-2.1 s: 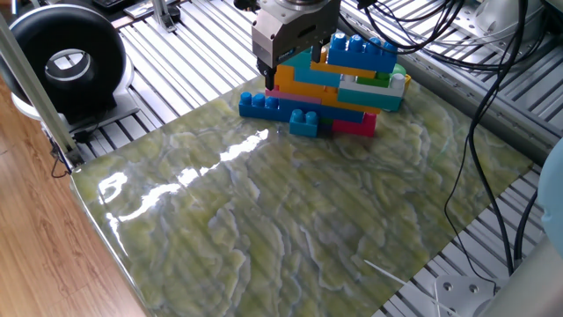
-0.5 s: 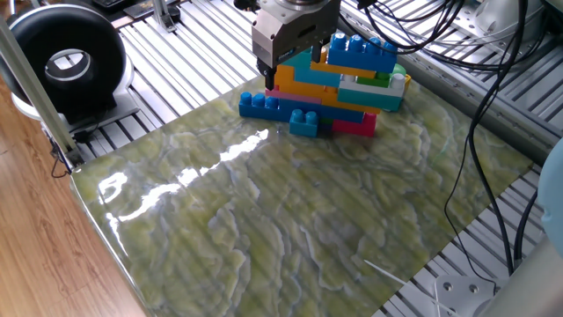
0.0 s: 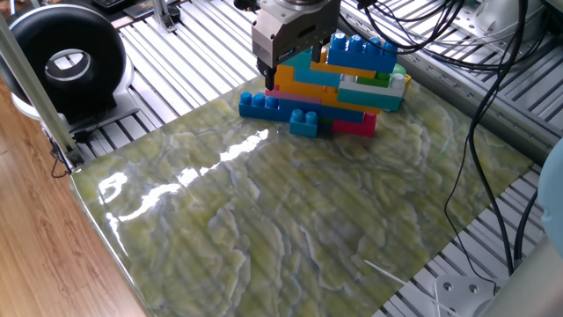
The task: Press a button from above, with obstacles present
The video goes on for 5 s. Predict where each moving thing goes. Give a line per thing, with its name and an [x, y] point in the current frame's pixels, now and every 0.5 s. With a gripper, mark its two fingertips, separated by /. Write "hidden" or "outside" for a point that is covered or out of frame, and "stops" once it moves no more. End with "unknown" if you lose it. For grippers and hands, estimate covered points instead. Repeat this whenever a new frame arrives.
gripper: [272, 87]/[315, 63] [272, 87]/[315, 63] [289, 73]/[292, 72] [280, 70]/[283, 69] [283, 73]/[286, 71] [285, 74]/[288, 72] [287, 75]/[290, 73] [288, 75]/[291, 74] stops

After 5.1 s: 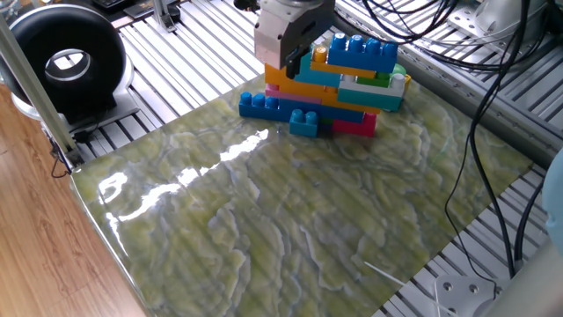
gripper: [292, 76]/[294, 74] [298, 77]/[300, 75] [298, 76]/[300, 74] [290, 74]/[292, 72] [293, 58]/[294, 56] [315, 17]/[316, 15] [341, 2]/outside [356, 11]/[357, 8] [361, 25]/[362, 23] [364, 40]/[365, 38] [367, 48]/[367, 47]

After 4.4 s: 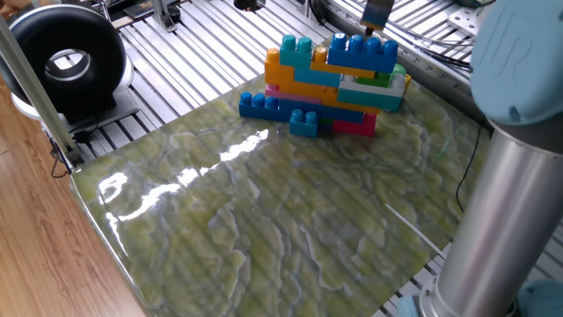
gripper: [364, 37]/[364, 35] [365, 46]/[366, 44] [365, 51]/[366, 49] [381, 51]/[382, 49] [387, 53]/[388, 51] [385, 56]/[386, 55] [380, 64]/[382, 63] [385, 68]/[387, 67] stops

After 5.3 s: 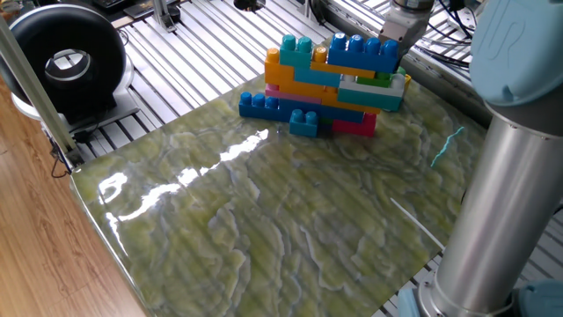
gripper: [387, 72]/[388, 71] [385, 73]/[387, 71] [389, 60]/[391, 58] [383, 49]/[384, 48] [373, 38]/[374, 37] [362, 31]/[363, 30] [356, 27]/[357, 26] [353, 26]/[355, 25] [355, 27]/[356, 26] [354, 26]/[355, 24] [349, 17]/[350, 15]

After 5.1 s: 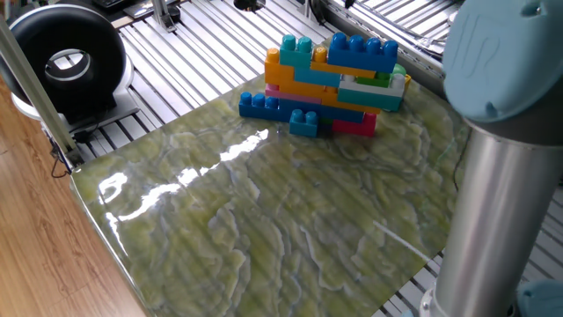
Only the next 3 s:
gripper: [342, 8]/[344, 6] [315, 10]/[318, 9] [299, 30]/[302, 29] [292, 48]/[295, 48] [288, 62]/[291, 61] [286, 77]/[288, 76] [288, 85]/[290, 83]

